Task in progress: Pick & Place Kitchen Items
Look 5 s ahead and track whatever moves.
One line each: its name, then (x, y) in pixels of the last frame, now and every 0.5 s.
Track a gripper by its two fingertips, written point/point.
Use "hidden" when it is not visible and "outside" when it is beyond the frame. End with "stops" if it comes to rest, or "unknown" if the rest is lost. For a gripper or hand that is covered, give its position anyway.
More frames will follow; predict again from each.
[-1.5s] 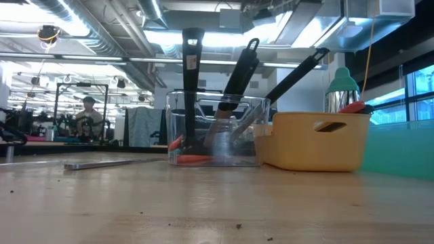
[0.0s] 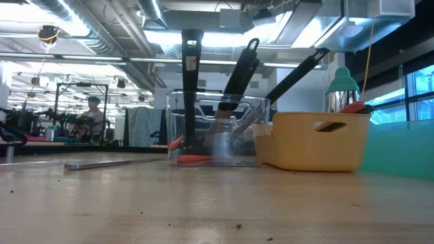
teal silicone spatula: hidden hidden hidden (89, 157) (91, 169) (94, 181) (95, 188) (96, 187) (99, 186) (104, 185) (109, 185)
left gripper: outside outside outside (68, 160)/(83, 155) (63, 154)/(78, 150) (57, 149)/(73, 144) (45, 152)/(65, 146) (27, 174)/(58, 167) (27, 192)/(62, 186) (42, 191)/(74, 186) (55, 189)/(83, 185)
right gripper: outside outside outside (298, 41)/(292, 35) (267, 74)/(262, 68) (236, 107)/(231, 101) (200, 143)/(194, 136) (174, 182)/(166, 174) (176, 201)/(168, 191) (179, 194)/(172, 185) (187, 195)/(179, 183)

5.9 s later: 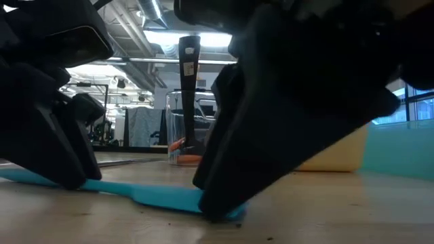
teal silicone spatula: (122, 190) (133, 188) (133, 177) (110, 162) (100, 152) (68, 117) hidden hidden (173, 4) (170, 12) (217, 5)
left gripper: (75, 186)/(94, 182) (97, 182)/(113, 177) (116, 170)/(130, 164) (113, 172)/(127, 161) (107, 179)/(111, 160) (49, 138)/(58, 122) outside outside (193, 11)/(137, 34) (197, 22)/(133, 39) (214, 15)/(203, 7)
right gripper: (213, 217)/(199, 184) (207, 216)/(203, 189) (202, 207)/(201, 192) (202, 200)/(201, 191) (205, 188)/(203, 179) (224, 120)/(220, 114) (259, 27)/(255, 22) outside outside outside outside

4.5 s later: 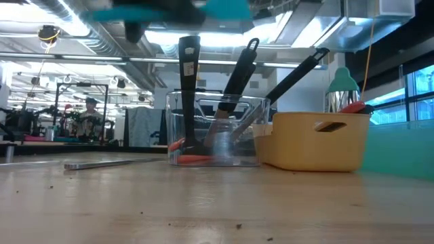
teal silicone spatula: (170, 12) (217, 5) (182, 53) (175, 103) (191, 103) (187, 122) (187, 122) (187, 122) (187, 122) (193, 123) (194, 123)
left gripper: (197, 22)/(133, 39) (214, 15)/(203, 7) (187, 65)/(191, 61) (176, 123)/(186, 119) (198, 123)/(206, 121) (200, 110)/(212, 107) (188, 77)/(197, 75) (151, 95)/(155, 92) (150, 106)/(154, 103) (158, 97)/(162, 95) (162, 95)/(166, 93)

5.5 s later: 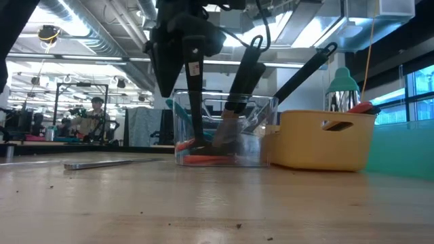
teal silicone spatula: (194, 123) (196, 124) (201, 127) (202, 130) (208, 136) stops
black utensil with white sticker: (196, 96) (198, 96) (204, 97) stops
left gripper: (164, 96)/(168, 94) (168, 97)/(172, 95) (173, 104)/(177, 102) (173, 111)/(178, 109) (173, 93)/(177, 91) (164, 66)/(168, 63) (140, 69)/(139, 65) (121, 88)/(110, 84) (102, 107)/(81, 103) (131, 130)/(94, 127) (148, 146)/(93, 142)

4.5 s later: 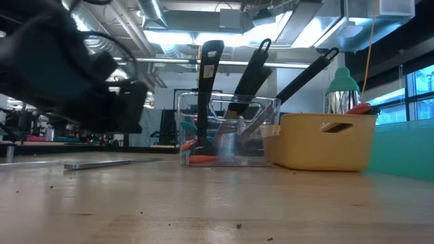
silver table knife: (114, 163) (113, 163) (112, 164) (110, 165) (108, 165) (108, 165) (107, 165) (83, 172) (77, 176) (90, 180) (115, 186)
left gripper: (133, 131)/(95, 129) (149, 148)/(93, 143) (158, 160)/(83, 155) (146, 158)/(54, 159) (132, 148)/(47, 151) (129, 144)/(98, 141) (134, 155)/(71, 150) (128, 164)/(96, 160) (129, 169)/(127, 165) (146, 173)/(151, 169) (183, 178)/(189, 173)

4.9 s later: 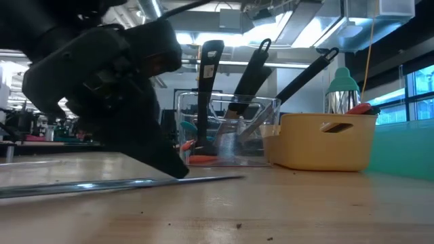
silver table knife: (111, 185) (128, 188) (131, 193) (132, 194) (132, 194) (136, 194) (146, 196) (152, 197) stops
left gripper: (180, 177)/(186, 172) (191, 182)/(197, 177) (193, 131)/(198, 127) outside outside outside outside (30, 160)/(58, 150) (19, 137)/(52, 123) (26, 171)/(72, 157) (12, 175)/(73, 161)
right gripper: outside outside outside outside outside outside outside (210, 24)/(221, 33) (171, 38)/(184, 46) (148, 96)/(183, 119) (138, 121)/(178, 137)

